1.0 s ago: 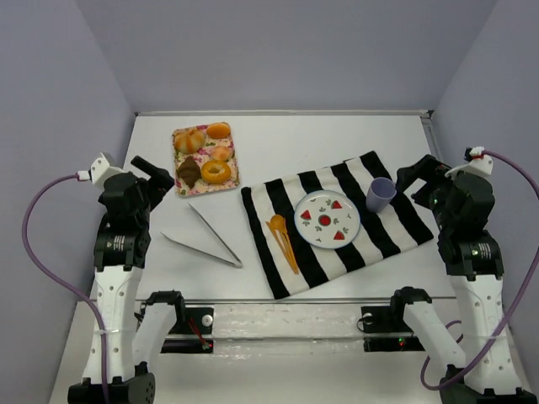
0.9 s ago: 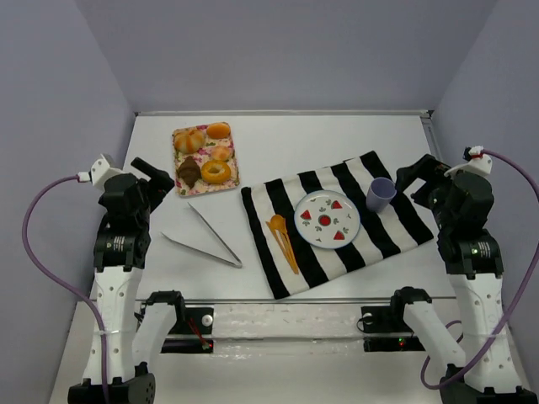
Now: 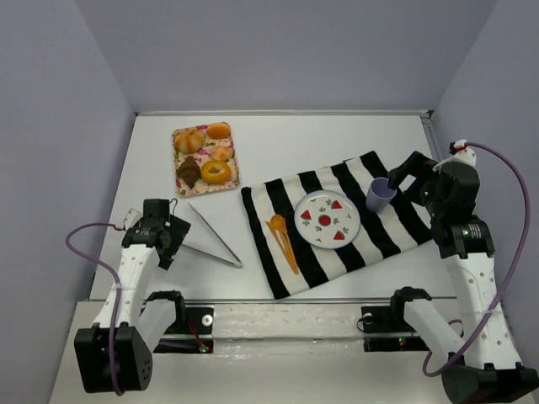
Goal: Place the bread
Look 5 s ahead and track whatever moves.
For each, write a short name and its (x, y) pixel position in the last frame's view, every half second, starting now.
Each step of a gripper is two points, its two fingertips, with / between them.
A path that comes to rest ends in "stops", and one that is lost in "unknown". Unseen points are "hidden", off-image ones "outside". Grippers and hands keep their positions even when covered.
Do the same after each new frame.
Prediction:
metal tongs: (205, 238) (205, 238) (205, 238) (203, 237) (227, 192) (252, 180) (262, 175) (256, 168) (271, 152) (261, 153) (250, 167)
robot's left gripper: (171, 258)/(185, 232) (177, 263)/(189, 238) (185, 252)/(195, 236) (184, 242)/(184, 242) (211, 182)/(211, 182) (266, 170)/(266, 170) (265, 168)/(265, 168) (263, 163)/(263, 164) (235, 162)/(251, 167) (183, 189)/(208, 172) (180, 195)/(205, 178)
robot's right gripper: (390, 171)/(418, 183) (391, 174)/(418, 187) (393, 174)/(420, 188) (393, 174)/(420, 187) (341, 188)/(360, 180) (285, 237)/(283, 211) (269, 234)/(261, 203) (256, 213)/(253, 196) (267, 180)/(270, 172) (260, 175)/(270, 169) (245, 189)/(257, 184)

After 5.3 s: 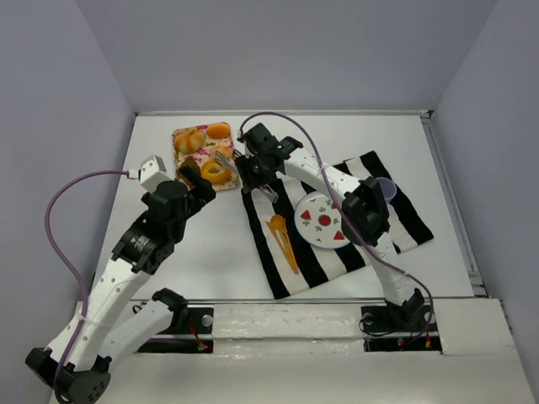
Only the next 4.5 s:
metal tongs: (244, 174) (242, 181) (240, 185) (240, 187) (288, 194) (328, 216) (340, 236) (320, 224) (269, 227) (234, 241)
ring-shaped bagel bread: (216, 172) (215, 172) (214, 173) (213, 173) (258, 169) (301, 185) (321, 212) hidden (324, 216) (324, 216)
robot's left gripper: (183, 198)/(208, 182) (184, 198)/(209, 181) (186, 198)/(211, 182) (186, 198)/(210, 182) (188, 197)/(213, 181) (204, 196)/(229, 183) (205, 196)/(229, 184) (204, 196)/(229, 184) (191, 199)/(214, 185) (187, 205)/(210, 190)
robot's right gripper: (244, 192)/(257, 187) (242, 202)/(256, 196) (237, 202)/(249, 197) (239, 204)/(247, 202) (259, 183)/(267, 181) (327, 236)/(336, 236) (333, 253)/(347, 254) (332, 236)/(342, 236) (245, 246)/(256, 241) (227, 256)/(252, 245)

